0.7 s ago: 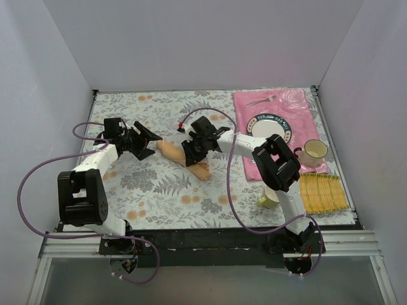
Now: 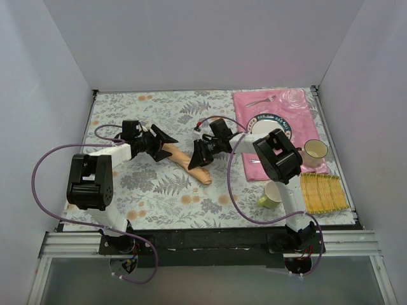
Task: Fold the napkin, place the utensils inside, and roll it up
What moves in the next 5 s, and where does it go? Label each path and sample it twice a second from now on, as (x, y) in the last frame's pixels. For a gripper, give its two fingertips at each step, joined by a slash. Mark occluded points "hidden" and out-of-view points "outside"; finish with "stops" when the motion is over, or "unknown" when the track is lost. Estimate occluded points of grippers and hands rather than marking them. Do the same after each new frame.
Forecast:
robot's left gripper: (172, 153)/(177, 141) (173, 156)/(178, 144) (173, 157)/(179, 146) (171, 154)/(178, 143) (172, 153)/(178, 142) (176, 152)/(183, 141) (178, 153)/(185, 142) (177, 152)/(184, 141) (175, 153)/(183, 142) (164, 147)/(172, 134) (162, 149)/(170, 136)
robot's right gripper: (189, 168)/(191, 168) (188, 168)/(192, 169) (191, 167)/(198, 166) (190, 169)/(200, 166) (184, 168)/(195, 162) (205, 163)/(212, 160) (214, 171)/(218, 169) (203, 173)/(207, 171) (199, 164)/(208, 160) (183, 164)/(195, 157) (183, 165)/(192, 160)

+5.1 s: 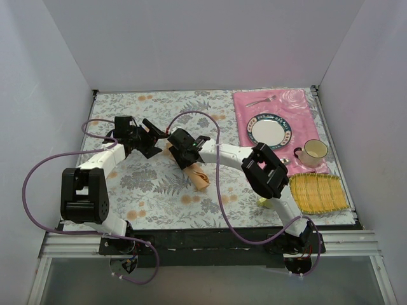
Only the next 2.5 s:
robot's left gripper: (162, 149)/(170, 136) (173, 152)/(180, 139) (178, 147)/(184, 135) stops
robot's right gripper: (183, 164)/(191, 159) (185, 162)/(188, 160) (185, 162)/(191, 159) (184, 167)/(195, 161) (185, 166)/(189, 164) (189, 173)/(192, 172)

